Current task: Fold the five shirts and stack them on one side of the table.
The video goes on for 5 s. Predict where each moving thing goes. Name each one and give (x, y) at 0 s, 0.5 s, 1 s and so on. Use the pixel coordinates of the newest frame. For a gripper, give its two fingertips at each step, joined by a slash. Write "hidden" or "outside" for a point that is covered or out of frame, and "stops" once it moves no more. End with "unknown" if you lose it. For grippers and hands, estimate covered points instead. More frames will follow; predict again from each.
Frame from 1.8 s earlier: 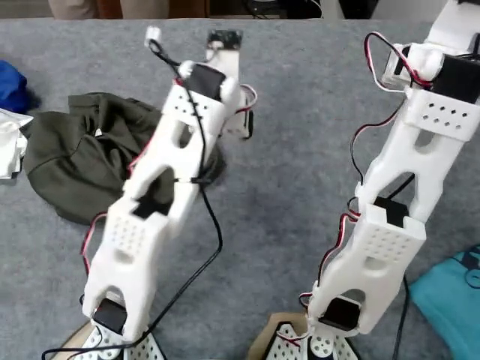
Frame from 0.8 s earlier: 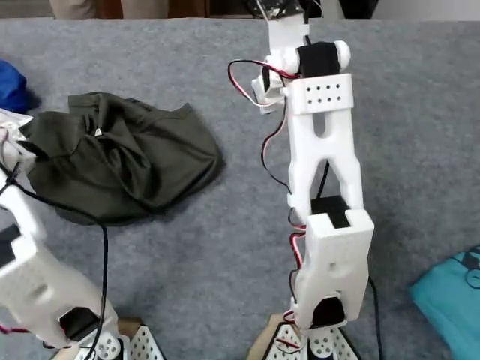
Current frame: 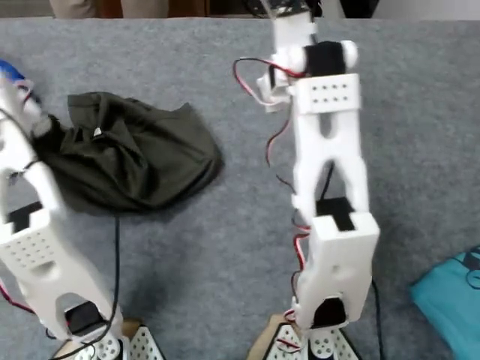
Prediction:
dark olive green shirt: (127, 155) (157, 152) (184, 150) (183, 152) (183, 154) (182, 156) (182, 156) (183, 157) (191, 164) (200, 171) (206, 176)
left gripper: (43, 142)/(49, 138) (180, 135)/(187, 135) (256, 153)/(263, 155) (194, 144)/(203, 145) (133, 136)/(142, 134) (85, 129)/(94, 125) (87, 127)/(96, 123) (90, 126)/(97, 121) (92, 124)/(100, 118) (93, 121)/(103, 115) (102, 126)/(111, 119)
right gripper: (280, 110)/(289, 109) (378, 123)/(389, 126) (411, 159)/(421, 164) (338, 155)/(351, 156) (265, 150)/(281, 148) (207, 149)/(226, 143) (205, 157)/(232, 149) (211, 170)/(235, 162) (236, 193)/(245, 190) (252, 212)/(261, 209) (257, 200)/(266, 197)

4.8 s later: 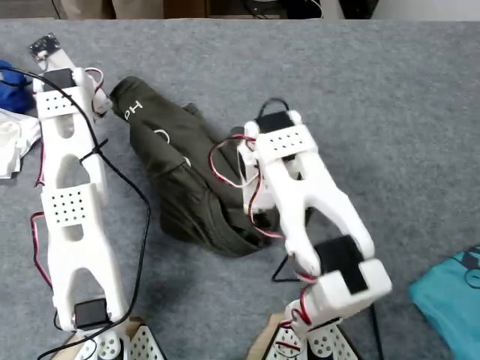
dark olive green shirt: (205, 175) (208, 178) (206, 178) (201, 176) (204, 177) (202, 178) (184, 175) (173, 173) (173, 175) (172, 177) (171, 179)
left gripper: (95, 120)/(105, 112) (112, 134)/(120, 129) (110, 153)/(116, 150) (81, 180)/(89, 177) (112, 154)/(125, 147) (132, 135)/(149, 125) (108, 145)/(126, 136) (95, 157)/(109, 150) (96, 165)/(104, 161) stops
right gripper: (263, 223)/(271, 220) (248, 166)/(260, 162) (242, 127)/(254, 124) (247, 115)/(259, 113) (259, 114)/(270, 113) (269, 113)/(280, 113) (269, 113)/(280, 113) (250, 123)/(264, 121) (221, 144)/(239, 139) (224, 159)/(239, 154) (235, 173)/(246, 169)

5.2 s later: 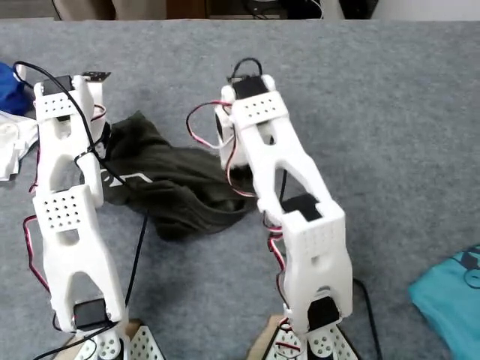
dark olive green shirt: (170, 180) (163, 192) (153, 196) (156, 193) (155, 195) (153, 198) (151, 202) (151, 203) (157, 199) (163, 195) (162, 195)
left gripper: (97, 164)/(105, 160) (89, 184)/(96, 181) (76, 191)/(83, 187) stops
right gripper: (240, 178)/(249, 175) (243, 209)/(252, 206) (239, 196)/(249, 193) (221, 151)/(241, 146) (208, 166)/(233, 158) (213, 198)/(227, 192) (218, 222)/(228, 216) (210, 215)/(229, 207) (226, 167)/(248, 161) (238, 136)/(263, 132) (221, 161)/(250, 154)

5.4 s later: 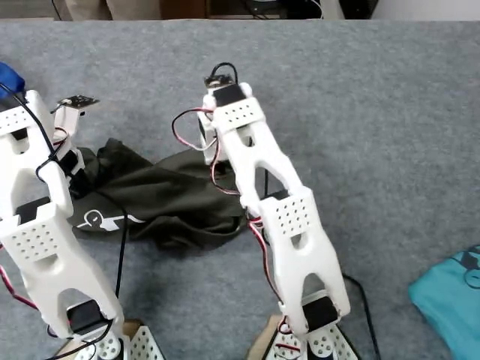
dark olive green shirt: (161, 196) (157, 202) (155, 206) (156, 207) (157, 207) (157, 207) (157, 207) (157, 207) (157, 207) (163, 203) (167, 198)
left gripper: (76, 191)/(83, 187) (76, 191)/(83, 187) (76, 191)/(83, 187) (76, 191)/(83, 187) (76, 191)/(83, 187) (76, 191)/(83, 187) (76, 191)/(83, 187) (76, 191)/(83, 187) (76, 191)/(83, 187) (76, 191)/(83, 187) (74, 185)/(92, 175)
right gripper: (218, 171)/(245, 162) (230, 202)/(244, 196) (234, 221)/(244, 216) (226, 209)/(246, 201) (225, 200)/(250, 191) (232, 200)/(256, 193) (235, 190)/(259, 184) (234, 193)/(248, 189) (235, 194)/(245, 191) (227, 164)/(235, 161) (233, 138)/(242, 136)

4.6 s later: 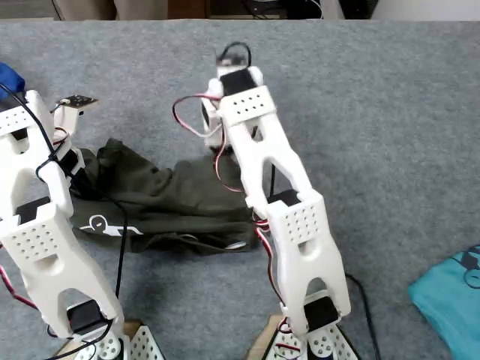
left gripper: (76, 191)/(83, 187) (74, 184)/(95, 172) (78, 172)/(100, 160) (86, 157)/(100, 148) (72, 192)/(82, 185) (46, 238)/(55, 233) (39, 203)/(49, 198) (63, 172)/(76, 165) (62, 186)/(79, 177) (41, 204)/(52, 197) (44, 244)/(54, 237)
right gripper: (224, 157)/(233, 154) (235, 134)/(244, 131) (244, 127)/(253, 125) (252, 131)/(261, 129) (253, 133)/(262, 131) (252, 133)/(261, 132) (252, 133)/(261, 132) (252, 135)/(261, 134) (252, 137)/(261, 136) (251, 134)/(260, 133) (243, 151)/(252, 149)

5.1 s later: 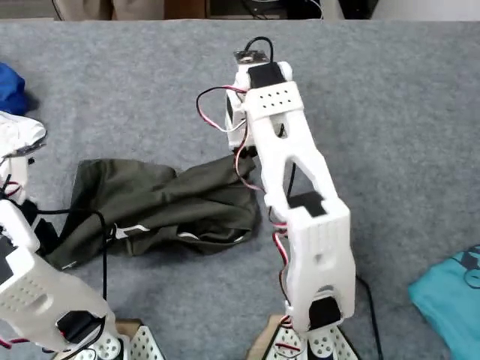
dark olive green shirt: (154, 208) (158, 202) (174, 174) (177, 187) (180, 201) (184, 204) (175, 201) (157, 195) (156, 200) (158, 208) (156, 211)
left gripper: (46, 253)/(55, 246) (41, 242)/(52, 234) (26, 212)/(50, 196) (65, 195)/(101, 178) (88, 213)/(123, 194) (92, 216)/(114, 205) (74, 186)/(88, 179) (42, 134)/(51, 129) (54, 176)/(63, 172) (77, 242)/(87, 238) (64, 252)/(92, 238)
right gripper: (241, 156)/(251, 154) (239, 149)/(247, 146) (244, 55)/(253, 52) (245, 85)/(254, 82) (255, 122)/(264, 119) (262, 135)/(272, 131) (264, 155)/(273, 151) (261, 180)/(271, 176) (261, 192)/(270, 187) (261, 200)/(270, 196) (261, 202)/(270, 197)

